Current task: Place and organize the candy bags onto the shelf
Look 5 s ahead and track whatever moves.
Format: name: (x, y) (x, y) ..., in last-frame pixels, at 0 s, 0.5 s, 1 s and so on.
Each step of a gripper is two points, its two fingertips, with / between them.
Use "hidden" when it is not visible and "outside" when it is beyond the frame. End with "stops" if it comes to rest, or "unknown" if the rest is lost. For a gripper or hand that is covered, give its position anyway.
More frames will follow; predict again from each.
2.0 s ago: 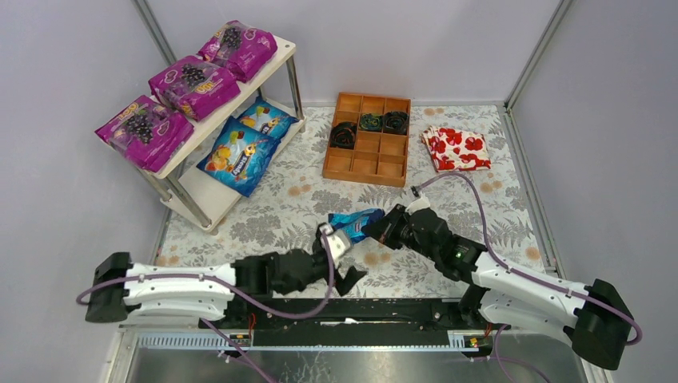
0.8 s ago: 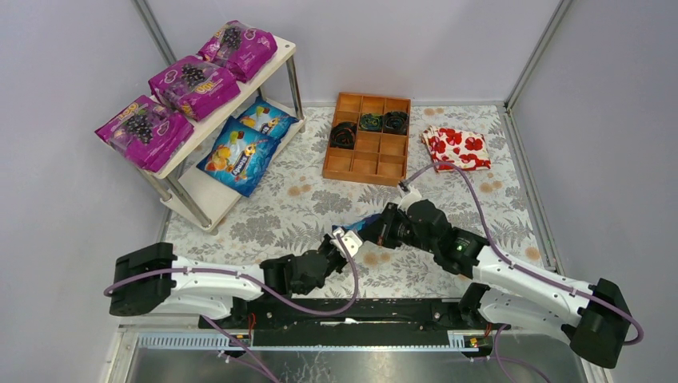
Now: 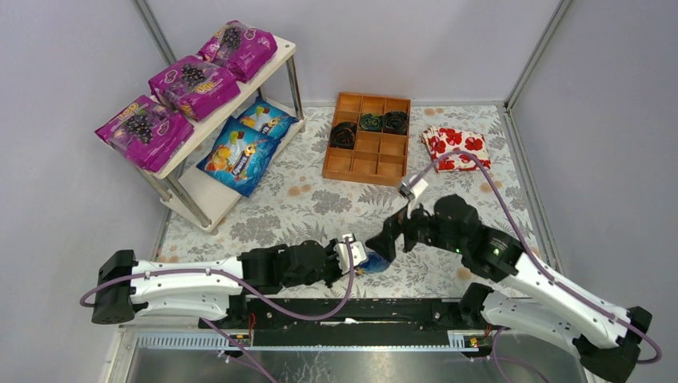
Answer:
blue candy bag: (367, 262) (359, 272) (352, 271) (344, 272) (341, 269) (334, 256) (326, 244) (315, 229) (263, 195) (236, 182) (226, 177)
robot's left gripper: (355, 260)/(357, 264) (348, 265)/(349, 270) (338, 261)/(340, 266) (342, 264)/(343, 269) (342, 262)/(343, 267) (343, 245)/(349, 269) (329, 199)/(348, 235) (334, 186)/(355, 223) (286, 172)/(313, 205) (252, 170)/(277, 204) (247, 176)/(269, 212)
robot's right gripper: (366, 242)/(385, 221) (359, 265)/(368, 236) (344, 291)/(346, 259) (342, 287)/(347, 257) (341, 278)/(344, 261) (342, 275)/(344, 264) (337, 259)/(343, 253) (304, 227)/(311, 225) (260, 200)/(267, 201) (236, 183)/(242, 184) (214, 173)/(221, 174)

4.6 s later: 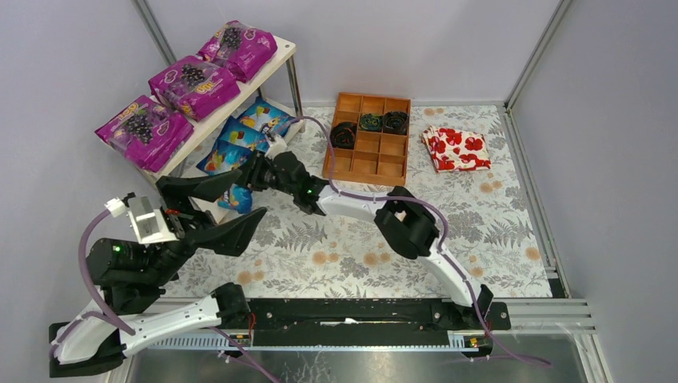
blue candy bag: (229, 178) (224, 177) (220, 176) (217, 176) (220, 176) (217, 175) stops
robot's left gripper: (244, 171)/(267, 205) (247, 177)/(268, 214) (241, 179)/(261, 215) (252, 178)/(272, 215) (260, 179)/(281, 214) (264, 179)/(284, 214) (266, 180)/(286, 215) (272, 182)/(292, 216) (276, 180)/(298, 212) (279, 176)/(302, 206) (263, 163)/(291, 189)
robot's right gripper: (226, 176)/(232, 177) (208, 172)/(214, 172) (206, 174)/(212, 175) (210, 181)/(224, 181) (216, 180)/(235, 178) (232, 184)/(235, 183) (214, 182)/(217, 181) (208, 181)/(218, 176) (213, 174)/(237, 164) (255, 182)/(282, 172) (316, 183)/(346, 173)

